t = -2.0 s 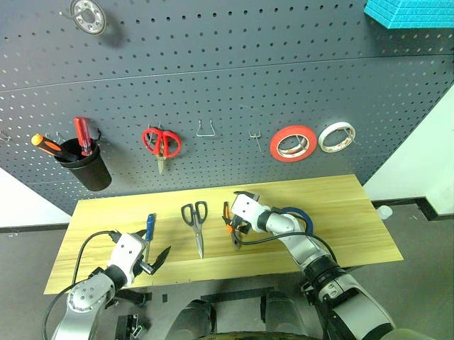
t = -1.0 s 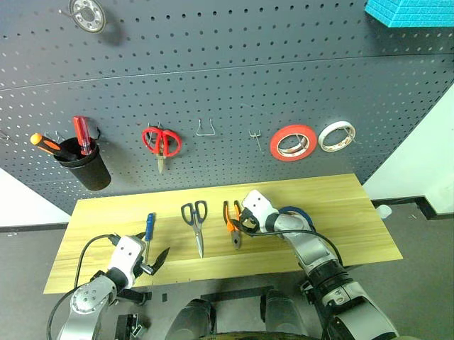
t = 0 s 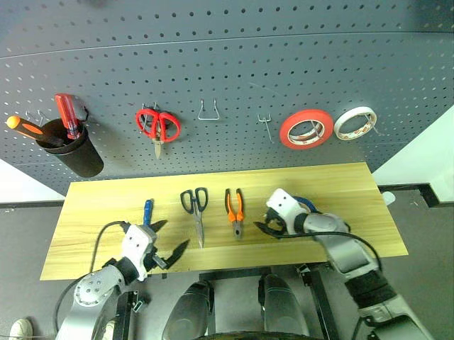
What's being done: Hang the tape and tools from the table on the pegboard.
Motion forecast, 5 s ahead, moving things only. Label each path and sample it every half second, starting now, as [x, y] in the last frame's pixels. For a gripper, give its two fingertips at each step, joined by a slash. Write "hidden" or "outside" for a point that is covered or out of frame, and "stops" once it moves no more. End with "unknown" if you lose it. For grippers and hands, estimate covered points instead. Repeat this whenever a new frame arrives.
blue tape roll: [298, 214] [297, 213] [294, 212] [293, 214] [294, 216] [286, 195] [267, 154] [262, 152] [259, 155] [258, 151] [248, 150]
orange-handled pliers: [236, 213] [234, 212] [233, 212] [233, 216] [233, 217] [234, 217] [233, 217] [232, 218] [231, 220] [229, 220] [224, 220]
blue-handled scissors: [196, 212] [196, 212] [195, 212] [196, 215] [196, 217] [196, 217] [196, 217] [195, 219] [194, 220] [193, 221] [188, 221]
blue-handled screwdriver: [146, 223] [145, 223] [145, 225] [146, 228] [146, 229] [147, 230] [146, 230] [146, 232] [145, 234] [144, 235] [139, 236]
left gripper: [167, 220]/[189, 239] [214, 220]/[228, 248] [216, 220]/[230, 246] [216, 219]/[230, 246] [216, 219]/[229, 245] [212, 203]/[228, 229] [210, 186]/[226, 213] [205, 175]/[225, 200] [202, 174]/[223, 198] [190, 187]/[210, 208] [171, 205]/[188, 224]
right gripper: [270, 206]/[253, 222] [284, 214]/[270, 231] [284, 216]/[274, 234] [284, 218]/[278, 231] [282, 220]/[280, 227] [279, 207]/[277, 213] [263, 168]/[264, 176] [261, 165]/[262, 176] [260, 172]/[261, 186] [252, 186]/[252, 209] [231, 197]/[227, 221]

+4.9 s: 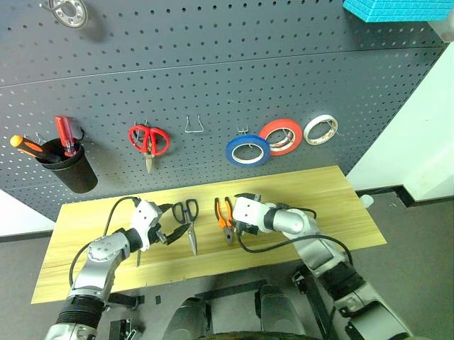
blue tape roll: [248, 151] [248, 148] [239, 148] [236, 147] [237, 147] [233, 147] [231, 147] [230, 147] [232, 147] stops
orange-handled pliers: [225, 220] [223, 218] [220, 216] [220, 215] [219, 215] [214, 213] [203, 210] [193, 208] [192, 198] [160, 105] [153, 78]
blue-handled scissors: [188, 222] [186, 220] [183, 220] [181, 220] stops
blue-handled screwdriver: [140, 236] [138, 235] [134, 237] [132, 238] [131, 239] stops
left gripper: [173, 205]/[190, 224] [162, 207]/[179, 226] [157, 208]/[173, 227] [157, 209]/[173, 228] [157, 209]/[174, 228] [158, 208]/[175, 227] [157, 207]/[174, 225] [157, 205]/[174, 223] [119, 188]/[143, 203] [117, 178]/[144, 190] [135, 177]/[162, 188]
right gripper: [234, 195]/[231, 220] [217, 201]/[211, 226] [212, 203]/[212, 226] [214, 206]/[216, 225] [214, 209]/[215, 224] [211, 211]/[211, 222] [204, 212]/[203, 221] [197, 212]/[195, 219] [205, 201]/[201, 208] [178, 122]/[171, 130] [170, 96]/[159, 105]

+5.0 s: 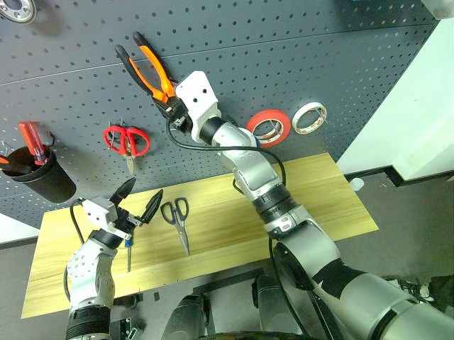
blue tape roll: [234, 147] [233, 146] [236, 146] [236, 146] [235, 146] [237, 146] [242, 146] [245, 146] stops
orange-handled pliers: [153, 78] [154, 83] [156, 91] [165, 105] [172, 114] [175, 115] [181, 115] [184, 115] [187, 114] stops
blue-handled screwdriver: [128, 240] [128, 240] [128, 240] [128, 240] [129, 240] [131, 239] [134, 237] [135, 236] stops
left gripper: [135, 177]/[162, 188] [141, 169]/[169, 182] [140, 170]/[168, 183] [140, 173]/[167, 185] [137, 184]/[165, 194] [143, 199]/[171, 206] [161, 217]/[186, 220] [168, 222]/[189, 223] [171, 222]/[190, 223] [176, 223]/[188, 224] [179, 222]/[184, 222]
right gripper: [170, 96]/[159, 105] [169, 99]/[157, 107] [170, 105]/[158, 113] [177, 105]/[151, 116] [188, 111]/[162, 137] [199, 129]/[185, 167] [211, 153]/[205, 192] [229, 175]/[226, 212] [249, 195]/[247, 230] [265, 211]/[263, 244] [264, 209]/[261, 241]

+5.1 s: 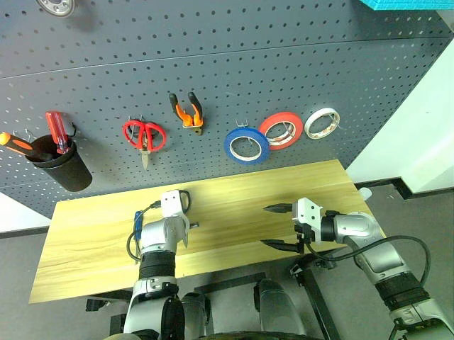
blue-handled scissors: [179, 213] [183, 208] [180, 209] [168, 201] [149, 188] [129, 174] [132, 168] [135, 162] [137, 148] [134, 147] [132, 147]
left gripper: [179, 222]/[184, 222] [182, 217]/[187, 217] [180, 217]/[184, 218] [171, 213]/[175, 214] [156, 199]/[161, 201] [142, 185]/[147, 187] [139, 180]/[147, 181] [137, 174]/[148, 176] [131, 185]/[150, 187] [127, 210]/[149, 211] [125, 219]/[147, 218]
right gripper: [263, 208]/[260, 241] [262, 208]/[258, 240] [260, 209]/[258, 241] [257, 204]/[255, 237] [248, 188]/[247, 226] [240, 171]/[239, 213] [239, 170]/[238, 212] [238, 168]/[236, 210] [238, 168]/[235, 209] [239, 175]/[235, 213] [244, 190]/[240, 225]

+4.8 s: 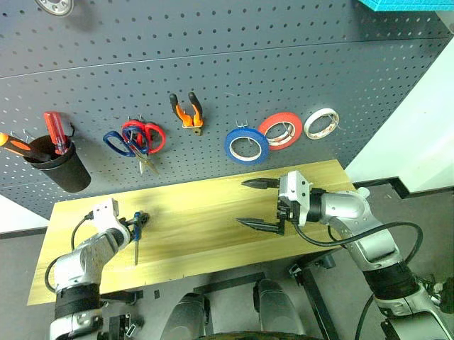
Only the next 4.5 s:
blue-handled scissors: [132, 147] [133, 147] [135, 147] [134, 146] [133, 146] [140, 145] [141, 144] [143, 144] [143, 144] [139, 145]
blue-handled screwdriver: [137, 234] [137, 234] [135, 233] [130, 229] [126, 225] [108, 188] [27, 108] [16, 113] [45, 140] [59, 150]
left gripper: [125, 217]/[148, 215] [126, 222]/[144, 221] [127, 223]/[141, 223] [127, 220]/[136, 221] [126, 217]/[131, 220] [108, 184]/[115, 186] [20, 114]/[25, 116] [6, 105]/[12, 105] [7, 112]/[32, 115] [46, 129]/[77, 138]
right gripper: [241, 183]/[236, 220] [248, 200]/[245, 233] [251, 206]/[248, 238] [248, 201]/[244, 234] [245, 196]/[240, 229] [244, 157]/[237, 196] [242, 153]/[236, 193] [242, 156]/[236, 195] [242, 159]/[235, 198] [245, 165]/[237, 203]

